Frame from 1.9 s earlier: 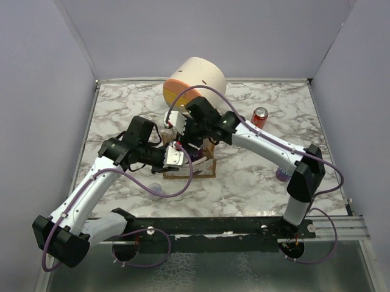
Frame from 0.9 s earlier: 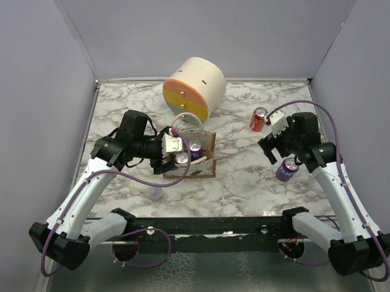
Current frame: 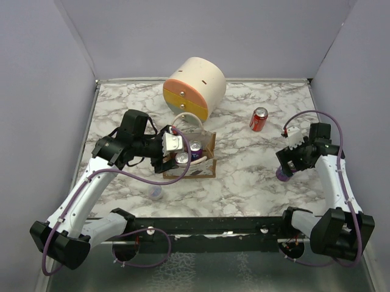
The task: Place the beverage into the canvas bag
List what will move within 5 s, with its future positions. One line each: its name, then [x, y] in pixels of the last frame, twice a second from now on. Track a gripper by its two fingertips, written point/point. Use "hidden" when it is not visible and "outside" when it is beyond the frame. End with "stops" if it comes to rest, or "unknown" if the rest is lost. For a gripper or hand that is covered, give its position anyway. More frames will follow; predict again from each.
purple soda can: [286, 170] [286, 170] [281, 145] [263, 129] [221, 137] [200, 142] [204, 140] [209, 137] [210, 138] [209, 139] [208, 143]
robot's left gripper: [177, 146]/[179, 166] [177, 146]/[179, 166] [177, 143]/[181, 162] [177, 140]/[181, 158] [180, 152]/[180, 169] [182, 161]/[181, 168] [182, 166]/[182, 166] [182, 167]/[181, 167] [182, 167]/[182, 167] [183, 169]/[183, 170] [183, 170]/[183, 170]
robot's right gripper: [283, 171]/[301, 161] [282, 170]/[294, 163] [281, 151]/[293, 143] [263, 133]/[272, 121] [220, 142]/[222, 128] [198, 145]/[201, 131] [205, 140]/[210, 126] [211, 137]/[216, 123] [211, 139]/[216, 125] [211, 141]/[217, 126] [208, 146]/[214, 133]

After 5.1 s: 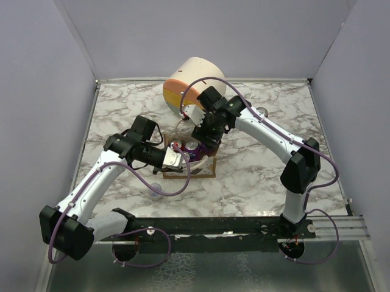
purple soda can: [207, 144] [205, 147] [205, 148] [204, 149] stops
robot's left gripper: [184, 170]/[183, 171] [184, 171]/[183, 172] [183, 172]/[183, 173] [183, 174]/[183, 175] [183, 175]/[183, 176] [183, 176]/[182, 177] [181, 179]/[181, 180] [181, 184]/[180, 184] stops
robot's right gripper: [208, 146]/[213, 133] [207, 149]/[212, 136] [206, 151]/[210, 138] [205, 153]/[209, 140] [204, 154]/[208, 141] [204, 156]/[208, 139] [203, 156]/[208, 139] [201, 151]/[207, 133] [203, 146]/[206, 136] [203, 146]/[206, 135] [210, 124]/[217, 109]

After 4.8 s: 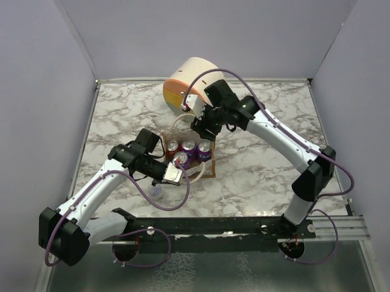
red soda can: hidden [258, 119] [258, 119] [258, 119] [258, 119] [258, 119] [256, 120] [228, 123] [203, 143] [196, 153] [197, 154]
robot's right gripper: [201, 137]/[205, 124] [248, 111]/[264, 98] [256, 112]/[275, 102] [254, 119]/[271, 111] [253, 117]/[268, 110] [253, 118]/[266, 112] [253, 120]/[263, 114] [229, 119]/[236, 106] [201, 147]/[201, 132] [196, 155]/[196, 140] [199, 156]/[199, 141]

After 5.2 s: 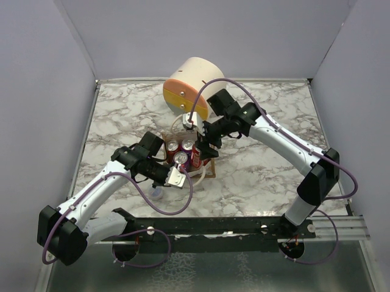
red soda can: [198, 155] [198, 156] [197, 158] [196, 159] [196, 161] stops
robot's right gripper: [199, 158]/[198, 143] [199, 160]/[198, 146] [197, 162]/[197, 147] [196, 164]/[196, 150] [196, 165]/[195, 151] [196, 166]/[195, 152] stops

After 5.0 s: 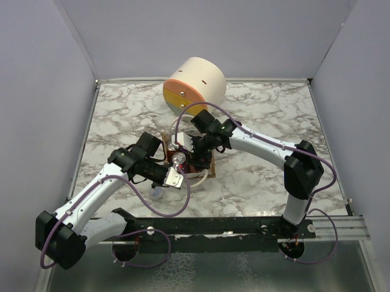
robot's left gripper: [180, 186]/[180, 187] [180, 186]/[180, 187] [180, 186]/[180, 187] [180, 186]/[179, 187] [180, 186]/[179, 187] [182, 178]/[182, 179] [182, 159]/[182, 163] [154, 127]/[165, 141] [117, 110]/[142, 120] [104, 99]/[132, 105] [106, 99]/[133, 104]
robot's right gripper: [195, 169]/[194, 154] [195, 169]/[193, 152] [191, 164]/[190, 152] [192, 159]/[191, 153] [193, 161]/[193, 154] [202, 142]/[203, 133] [250, 122]/[259, 112] [267, 117]/[284, 108] [276, 113]/[301, 104] [281, 104]/[308, 97] [276, 106]/[301, 99]

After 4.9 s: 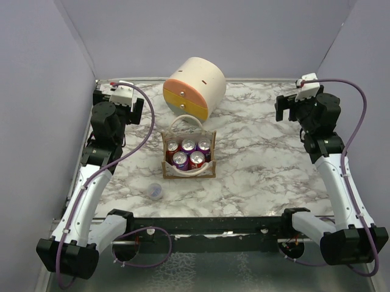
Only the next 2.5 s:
robot's left gripper: [105, 99]/[133, 104] [103, 99]/[131, 103] [101, 102]/[130, 106] [103, 104]/[131, 108] [107, 106]/[134, 111] [109, 106]/[136, 112]
robot's right gripper: [277, 103]/[302, 97] [281, 107]/[309, 100] [279, 114]/[306, 106] [277, 116]/[304, 108] stops

